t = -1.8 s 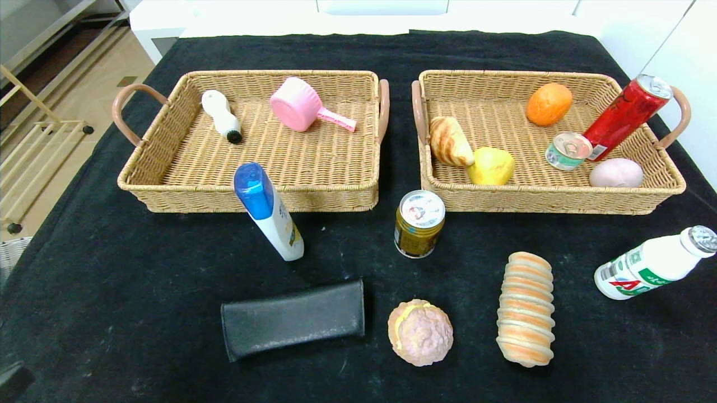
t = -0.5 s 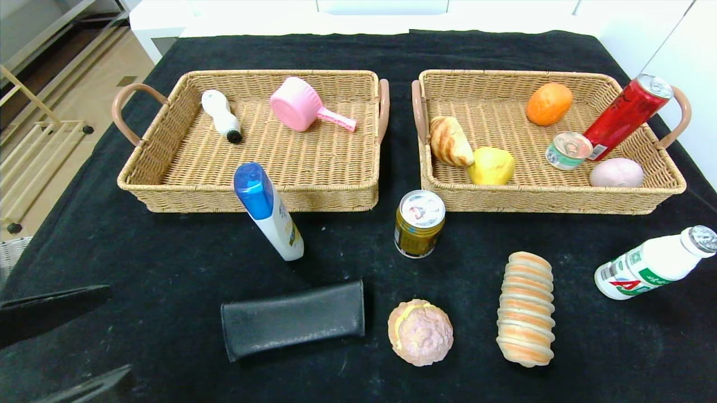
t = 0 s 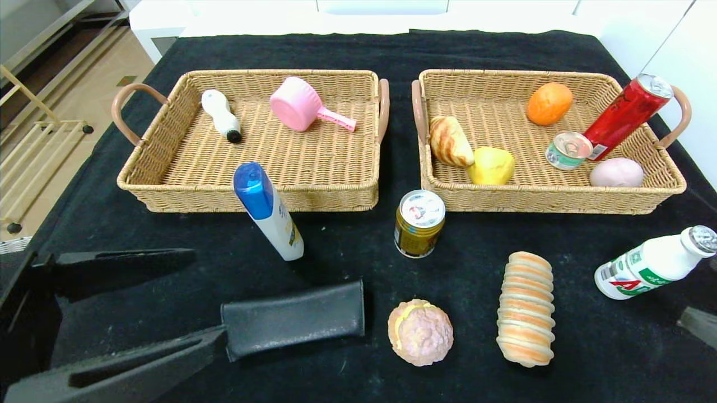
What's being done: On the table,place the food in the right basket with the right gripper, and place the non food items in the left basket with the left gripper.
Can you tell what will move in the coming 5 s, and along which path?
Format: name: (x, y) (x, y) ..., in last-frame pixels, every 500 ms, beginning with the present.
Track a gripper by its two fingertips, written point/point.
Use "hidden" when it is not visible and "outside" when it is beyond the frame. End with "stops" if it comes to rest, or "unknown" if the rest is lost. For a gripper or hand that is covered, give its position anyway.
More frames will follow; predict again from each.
left gripper: (195, 252)/(227, 329) (233, 232)/(280, 288) (219, 226)/(265, 282) (204, 217)/(250, 269) (196, 214)/(241, 265) (193, 213)/(239, 264) (191, 212)/(237, 264) (190, 212)/(235, 265) stops
right gripper: (680, 316)/(716, 264) (660, 311)/(692, 259) (681, 362)/(710, 306) outside outside (656, 284)/(708, 253) (642, 269)/(689, 243) (622, 249)/(669, 236) (614, 242)/(661, 236) (609, 240)/(658, 237) (616, 241)/(655, 239)

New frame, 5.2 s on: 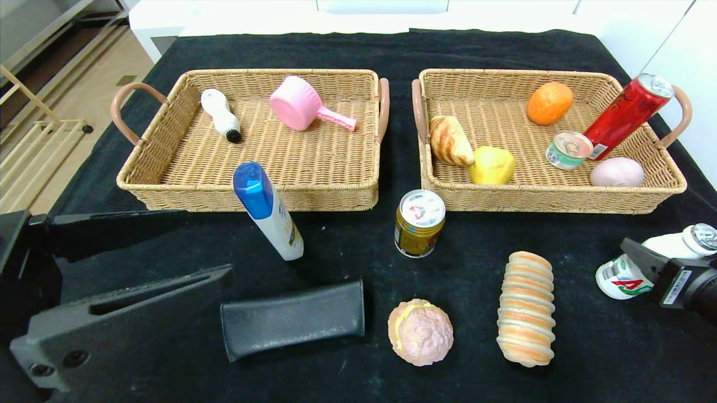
white AD milk bottle: (653, 263) (653, 262) (658, 258) (658, 223) (656, 177) (654, 131) (609, 114) (563, 108) (550, 118) (542, 124) (542, 125)
left gripper: (187, 212)/(231, 266) (186, 212)/(230, 266) (186, 212)/(230, 267) (184, 211)/(226, 267) (181, 210)/(222, 267) (178, 208)/(217, 266) (176, 207)/(215, 266) stops
right gripper: (622, 242)/(654, 240) (621, 241)/(654, 240) (627, 237)/(660, 235) (626, 203)/(658, 201) (622, 158)/(654, 157) (618, 113)/(651, 112) (578, 99)/(609, 99) (537, 95)/(567, 95) (527, 102)/(558, 102) (521, 106)/(561, 105) (529, 114)/(573, 112)

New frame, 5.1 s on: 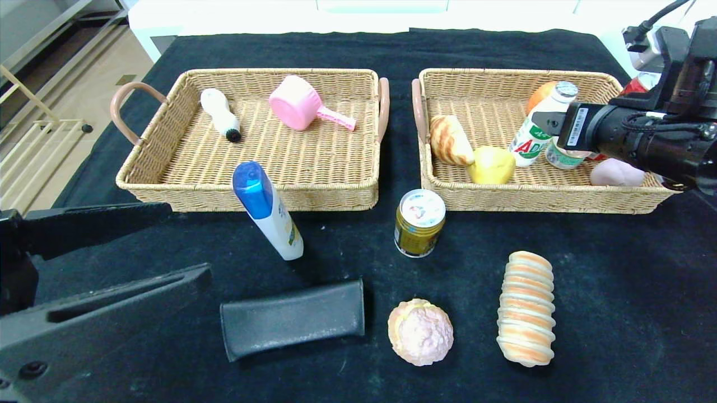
left gripper: (171, 205)/(211, 265) (174, 207)/(213, 269) (177, 210)/(217, 272) (179, 212)/(220, 274) stops
right gripper: (532, 116)/(576, 114) (546, 156)/(584, 151) (534, 201)/(573, 194) (520, 242)/(561, 233) (505, 262)/(551, 255) (495, 277)/(547, 271) (489, 287)/(547, 283) (497, 291)/(547, 289) (505, 293)/(546, 291) (510, 294)/(545, 292) (516, 284)/(550, 283)

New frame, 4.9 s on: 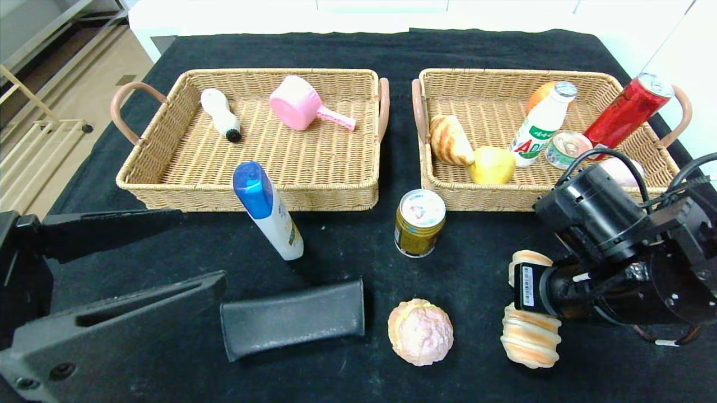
long ridged bread roll: (531, 310) (545, 271) (546, 201) (529, 134) (519, 111) (512, 98) (504, 109) (489, 129) stops
right gripper: (513, 294)/(547, 293) (526, 256)/(558, 253) (525, 190)/(558, 188) (511, 129)/(543, 129) (503, 106)/(535, 108) (497, 92)/(529, 96) (488, 95)/(531, 99) (475, 101)/(537, 105) (457, 114)/(519, 115) (419, 144)/(486, 142) (394, 184)/(464, 181)

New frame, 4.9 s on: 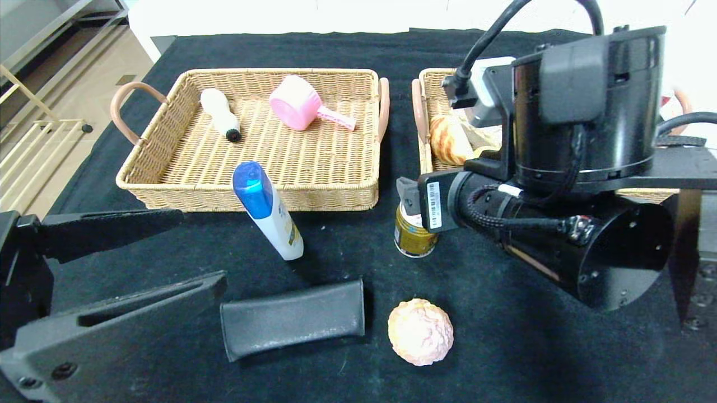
gold drink can: (419, 224) (419, 224) (419, 224) (419, 224) (419, 224) (419, 224) (419, 224) (422, 214) (463, 192) (521, 160) (569, 139)
right gripper: (397, 180)/(466, 178) (380, 206)/(451, 202) (387, 210)/(455, 206) (382, 217)/(451, 210) (375, 215)/(448, 209) (385, 215)/(443, 211) (389, 215)/(441, 212) (390, 206)/(445, 202) (426, 183)/(481, 180) (484, 151)/(539, 148) (535, 129)/(588, 128)

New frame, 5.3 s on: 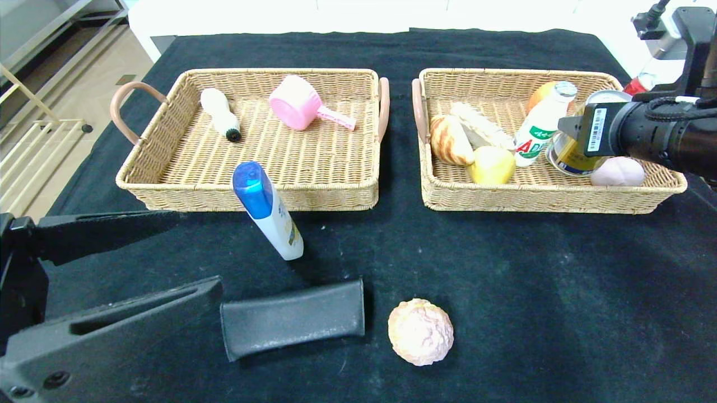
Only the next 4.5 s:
gold drink can: (589, 133) (585, 135) (574, 144) (560, 154) stops
left gripper: (179, 213)/(221, 278) (179, 213)/(219, 278) (178, 213)/(218, 278) (179, 213)/(219, 279) (180, 214)/(221, 279) (184, 215)/(226, 279) (191, 217)/(235, 281) stops
right gripper: (558, 123)/(609, 123) (557, 125)/(607, 125) (554, 127)/(609, 127) (552, 127)/(613, 127) (546, 139)/(606, 134) (525, 174)/(590, 162) (480, 225)/(556, 201) (431, 275)/(504, 239) (405, 315)/(477, 277) (393, 326)/(464, 291)

